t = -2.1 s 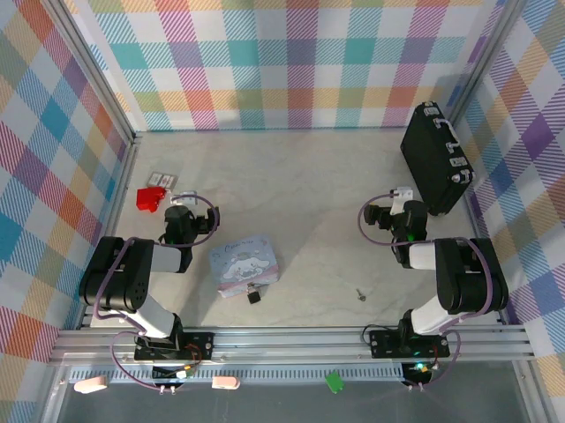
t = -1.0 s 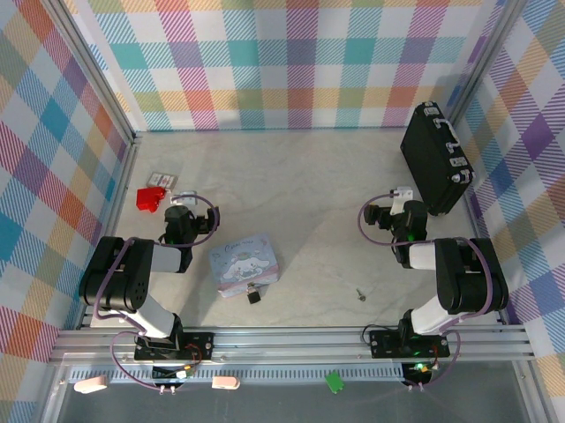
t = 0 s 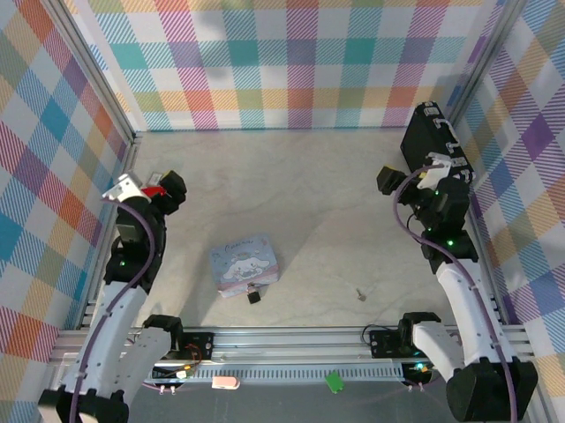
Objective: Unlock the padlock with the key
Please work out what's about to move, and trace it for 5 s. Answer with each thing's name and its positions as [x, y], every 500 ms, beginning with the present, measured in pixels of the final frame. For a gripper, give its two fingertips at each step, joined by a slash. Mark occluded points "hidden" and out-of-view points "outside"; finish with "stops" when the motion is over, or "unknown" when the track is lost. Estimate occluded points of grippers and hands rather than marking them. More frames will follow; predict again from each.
small metal key: [361, 295] [361, 295] [361, 295] [361, 295] [361, 295] [361, 295] [361, 295] [361, 295] [352, 281] [333, 251] [315, 231]
robot's left gripper: [141, 192]/[170, 174] [178, 216]/[204, 200] [212, 224]/[241, 218] [224, 225]/[253, 221] [223, 225]/[253, 221] [221, 227]/[251, 223] [220, 226]/[250, 222] [220, 226]/[250, 222] [224, 227]/[254, 223] [233, 226]/[260, 218] [249, 219]/[272, 207]
robot's right gripper: [386, 167]/[415, 172] [379, 189]/[405, 203] [354, 224]/[383, 235] [355, 254]/[378, 263] [357, 287]/[372, 296] [359, 292]/[368, 301] [361, 296]/[367, 302] [362, 297]/[365, 300] [359, 289]/[359, 289] [338, 254]/[338, 254] [319, 226]/[319, 226]

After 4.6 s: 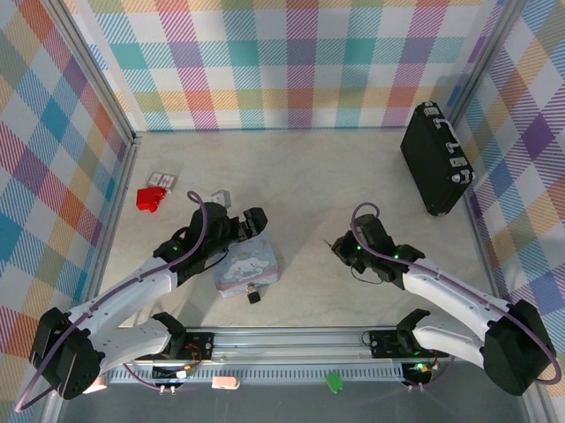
small metal key: [329, 245] [311, 228] [294, 218] [285, 216] [283, 215] [280, 215] [279, 215] [278, 214] [267, 213] [262, 210] [263, 206]
robot's left gripper: [237, 224]/[262, 215] [252, 217]/[274, 206] [262, 213]/[279, 204] [268, 213]/[278, 208] [271, 213]/[277, 209] [274, 211]/[277, 209] [275, 209]/[276, 209] [275, 209]/[275, 209] [262, 206]/[262, 206] [249, 204]/[249, 204] [259, 198]/[259, 198]
robot's right gripper: [334, 248]/[334, 248] [315, 224]/[315, 224] [295, 219]/[295, 219] [288, 219]/[288, 219] [283, 216]/[284, 216] [283, 217]/[283, 217] [283, 217]/[283, 217] [283, 217]/[284, 217] [279, 210]/[288, 215] [281, 208]/[292, 212] [275, 208]/[282, 210]

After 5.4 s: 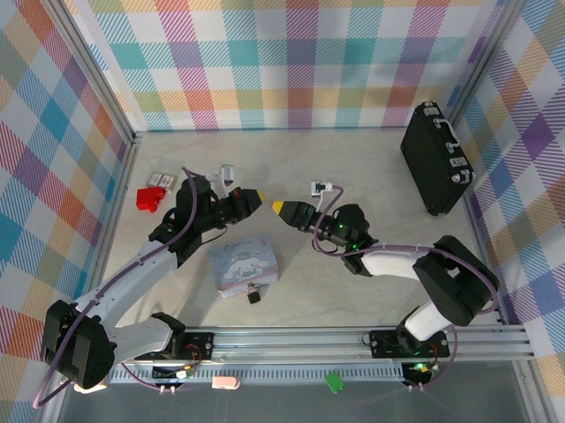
small metal key: [267, 202] [270, 202] [271, 201] [271, 201] [272, 201] [282, 201] [303, 211] [307, 220] stops
small black padlock: [253, 296] [253, 296] [253, 296] [253, 296] [253, 296] [253, 296] [253, 296] [255, 289] [257, 277] [258, 261] [255, 248]
light blue cartoon tin box: [245, 265] [245, 265] [245, 265] [245, 265] [245, 265] [245, 265] [245, 265] [246, 258] [249, 247] [250, 232] [246, 219]
robot's left gripper: [263, 195]/[263, 195] [267, 196]/[267, 196] [268, 195]/[268, 195] [268, 195]/[268, 195] [267, 195]/[267, 195] [248, 195]/[256, 192] [198, 251]/[226, 244] [200, 292]/[232, 291] [217, 290]/[247, 292] [222, 259]/[247, 259] [215, 244]/[241, 240]
robot's right gripper: [274, 204]/[279, 206] [273, 203]/[275, 204] [273, 203]/[274, 204] [276, 200]/[276, 201] [276, 201]/[276, 201] [286, 204]/[286, 204] [310, 217]/[311, 217] [309, 221]/[310, 221] stops

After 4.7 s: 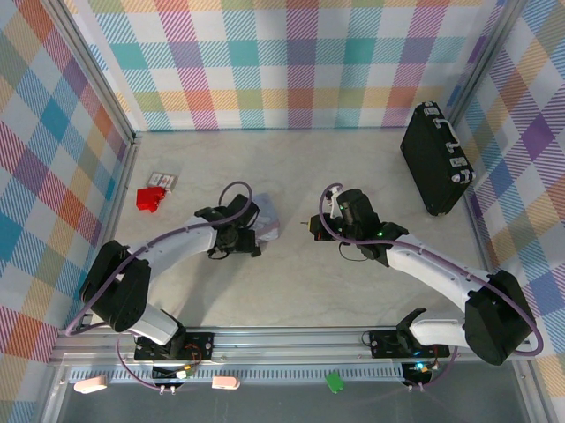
small metal key: [308, 223] [308, 222] [309, 227] [309, 228] [309, 228] [309, 228] [307, 230] [305, 233] [302, 236] stops
light blue cartoon tin box: [247, 221] [245, 217] [245, 217] [246, 217] [246, 216] [246, 215] [249, 214] [253, 212] stops
robot's left gripper: [219, 244]/[245, 243] [222, 251]/[245, 246] [243, 255]/[260, 248] [243, 253]/[257, 248] [249, 244]/[259, 241] [250, 240]/[260, 237] [252, 240]/[259, 238] [253, 238]/[256, 238] [262, 232]/[265, 231] [260, 241]/[264, 240] [256, 247]/[263, 245]
robot's right gripper: [310, 224]/[310, 224] [310, 223]/[311, 223] [312, 228]/[312, 228] [312, 228]/[312, 228] [312, 228]/[312, 228] [312, 229]/[312, 229] [312, 229]/[312, 229] [310, 231]/[311, 231] [304, 237]/[304, 237] stops

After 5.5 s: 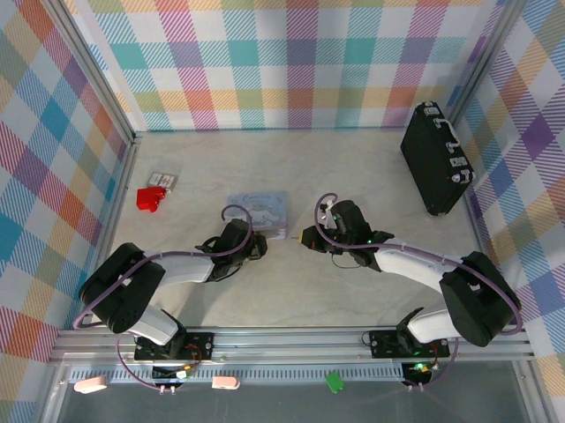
small metal key: [298, 238] [293, 240] [288, 242] [282, 238] [277, 232] [283, 231] [292, 235] [293, 236] [290, 235] stops
small black padlock: hidden hidden hidden hidden [262, 246] [267, 242] [269, 236] [272, 231] [275, 229] stops
light blue cartoon tin box: [257, 216] [254, 218] [252, 220] [254, 219] [258, 216] [261, 213] [261, 209] [261, 205] stops
robot's left gripper: [249, 244]/[262, 242] [251, 242]/[257, 242] [248, 244]/[252, 244] [254, 244]/[258, 244] [261, 243]/[264, 243] [267, 239]/[270, 238] [269, 233]/[271, 232] [271, 228]/[273, 227] [274, 227]/[275, 225] stops
robot's right gripper: [301, 238]/[301, 238] [301, 238]/[301, 238] [293, 242]/[293, 242] [282, 245]/[283, 245] [283, 231]/[283, 231] [287, 227]/[287, 227] [299, 237]/[299, 237] [295, 232]/[296, 233] stops

